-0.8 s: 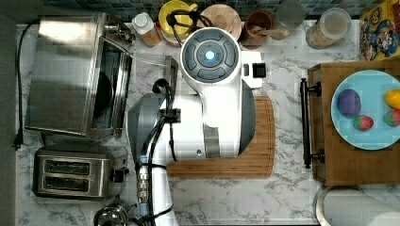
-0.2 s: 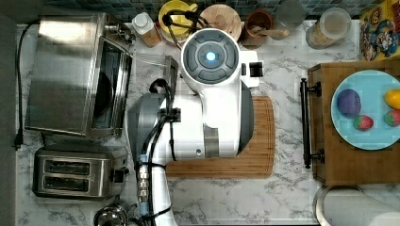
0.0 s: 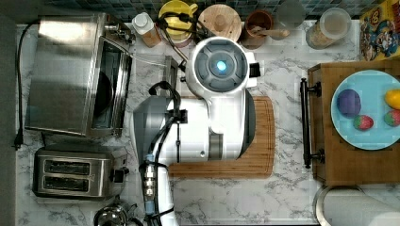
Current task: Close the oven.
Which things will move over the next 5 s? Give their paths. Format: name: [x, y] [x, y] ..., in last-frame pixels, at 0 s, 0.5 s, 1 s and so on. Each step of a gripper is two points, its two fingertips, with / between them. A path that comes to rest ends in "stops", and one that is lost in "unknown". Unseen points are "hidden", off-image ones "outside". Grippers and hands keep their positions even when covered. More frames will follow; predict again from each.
glass toaster oven door: [149, 98] [149, 98] [149, 98] [149, 98] [149, 98] [149, 98] [149, 98] [149, 98] [149, 97] [141, 95] [128, 92]
gripper: [206, 83]/[201, 79] [191, 106]/[186, 104] [197, 116]/[193, 115] [199, 113]/[195, 112] [189, 114]/[185, 113] [181, 106]/[177, 106] [176, 102]/[173, 102] [175, 102]/[172, 102] [174, 102]/[170, 101] [155, 97]/[151, 97] [133, 85]/[128, 85]

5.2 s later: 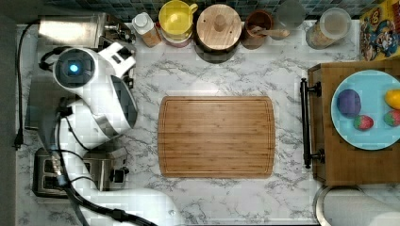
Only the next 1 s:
glass toaster oven door: [123, 91] [115, 90] [113, 90]
gripper: [120, 85]/[114, 85] [111, 84]/[105, 84] [108, 95]/[102, 94]

